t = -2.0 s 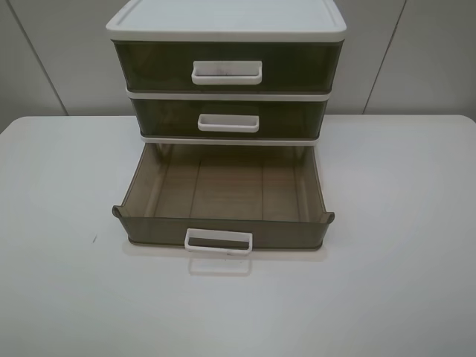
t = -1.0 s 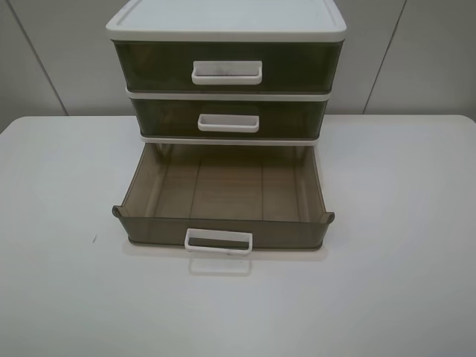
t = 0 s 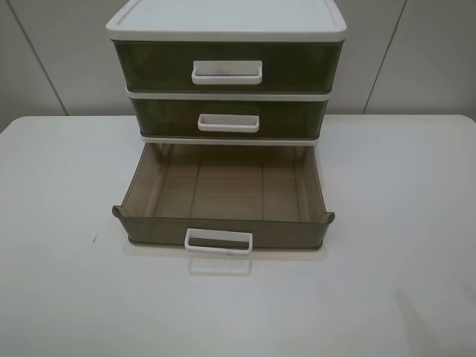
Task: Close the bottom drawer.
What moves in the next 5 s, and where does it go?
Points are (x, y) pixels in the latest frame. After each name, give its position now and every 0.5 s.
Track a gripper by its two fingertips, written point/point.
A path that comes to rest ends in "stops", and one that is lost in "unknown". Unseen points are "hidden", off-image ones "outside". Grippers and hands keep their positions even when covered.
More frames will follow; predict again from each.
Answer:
translucent olive drawer with white handle: (225, 196) (225, 196) (225, 196) (225, 196) (225, 196) (225, 196) (225, 196) (225, 196) (226, 194) (230, 191) (232, 186)
black robot gripper: outside (309, 123)/(361, 100) (250, 186)/(296, 166) (248, 200)/(294, 180) (247, 214)/(293, 194) (241, 226)/(287, 205) (219, 231)/(263, 204) (210, 239)/(246, 207) (212, 236)/(246, 204) (221, 225)/(256, 196) (221, 211)/(262, 187)

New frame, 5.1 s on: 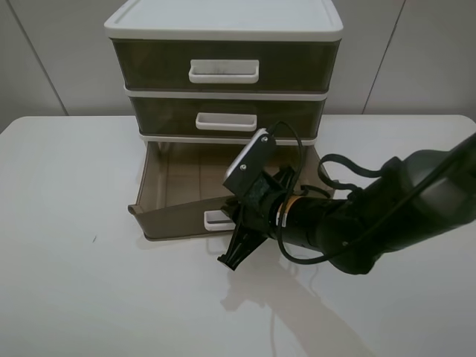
translucent olive drawer with white handle: (232, 185) (233, 185) (232, 185) (231, 182) (231, 182) (231, 182) (231, 178) (232, 172) (232, 171) (232, 169) (232, 166)
black robot gripper: (221, 208)/(263, 185) (212, 210)/(252, 184) (203, 211)/(241, 183) (185, 206)/(221, 176) (171, 211)/(205, 180) (173, 217)/(206, 187) (175, 205)/(213, 178) (184, 189)/(224, 167) (187, 183)/(227, 162) (187, 179)/(229, 159) (187, 173)/(231, 155)

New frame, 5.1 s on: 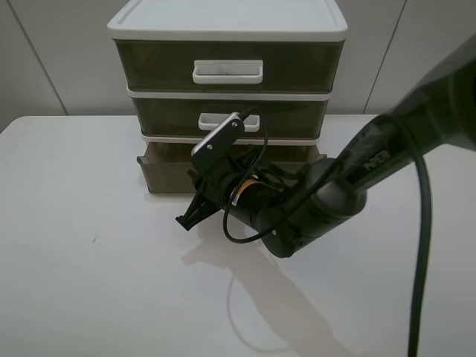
black robot gripper: (187, 172)/(231, 155) (187, 166)/(232, 150) (188, 164)/(233, 150) (212, 158)/(256, 148) (238, 162)/(282, 150) (264, 168)/(308, 154) (307, 157)/(354, 143) (370, 123)/(424, 110) outside outside outside

